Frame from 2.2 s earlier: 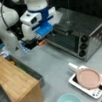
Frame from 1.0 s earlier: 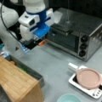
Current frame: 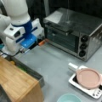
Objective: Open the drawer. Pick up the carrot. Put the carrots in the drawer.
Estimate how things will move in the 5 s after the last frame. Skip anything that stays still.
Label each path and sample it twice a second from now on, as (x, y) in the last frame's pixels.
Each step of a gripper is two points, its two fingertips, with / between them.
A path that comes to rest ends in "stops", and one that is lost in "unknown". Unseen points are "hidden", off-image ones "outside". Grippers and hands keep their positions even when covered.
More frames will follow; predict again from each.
gray drawer: (22, 75) (22, 75) (22, 75) (22, 75) (22, 75) (22, 75) (22, 75) (22, 74) (24, 73) (26, 71) (27, 70)
yellow bell pepper: (10, 65) (10, 65) hidden hidden hidden hidden hidden hidden hidden (15, 61) (16, 60)
green cucumber: (21, 71) (21, 71) (21, 71) (21, 71) (21, 71) (21, 71) (21, 71) hidden hidden (26, 67) (27, 66)
gripper: (24, 52)/(35, 43) (22, 56)/(33, 48) (22, 60)/(33, 51) (22, 62)/(33, 53) (23, 64)/(34, 55) (24, 66)/(35, 57) (25, 69)/(35, 60) (26, 68)/(36, 59) (30, 66)/(40, 57) (33, 64)/(42, 56) (36, 61)/(44, 54)

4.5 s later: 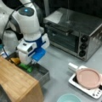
gray drawer: (26, 71) (27, 70) (28, 69) (29, 68) stops
yellow bell pepper: (15, 61) (16, 60) (17, 60) (18, 59) (19, 59) stops
green cucumber: (26, 67) (27, 66) (29, 65) (30, 64) stops
gripper: (33, 64)/(42, 56) (36, 61)/(44, 54) (36, 60)/(45, 53) (38, 59)/(47, 52) (38, 59)/(47, 52) (38, 59)/(47, 52) (37, 57)/(47, 50) (37, 57)/(47, 50) (40, 62)/(51, 53) (47, 68)/(58, 59) (50, 72)/(61, 62)

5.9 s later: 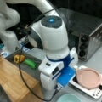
gripper: (58, 87)/(69, 75) (60, 94)/(71, 82) (62, 100)/(73, 88) outside/(75, 91) outside/(75, 93) outside/(74, 95) outside/(74, 97) outside/(74, 98) outside/(74, 98) outside/(74, 99) outside/(74, 100)

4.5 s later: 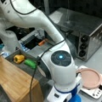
gripper: outside/(74, 99) outside/(74, 100) outside/(74, 100) outside outside outside outside outside outside outside outside/(74, 100)

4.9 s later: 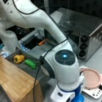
gripper: outside/(74, 100) (70, 100)/(75, 95) (70, 93)/(75, 87) (69, 88)/(73, 82) (68, 81)/(73, 76) (62, 74)/(66, 68) (56, 69)/(60, 64) (47, 65)/(51, 60) (42, 64)/(46, 59) (38, 64)/(42, 59) (39, 65)/(41, 60)

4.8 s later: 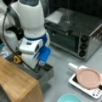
orange carrot: hidden (38, 61) (38, 61) (37, 62) (37, 64) (39, 66) (38, 66) (38, 65) (37, 64) (35, 63) (32, 64)
gripper: (38, 64)/(42, 59) (40, 65)/(41, 60) (41, 66)/(41, 61) (42, 66)/(39, 62) (43, 67)/(39, 63) (45, 69)/(40, 65) (46, 68)/(41, 65) (45, 67)/(40, 65) (43, 66)/(38, 63) (41, 65)/(36, 62) (38, 66)/(33, 63)

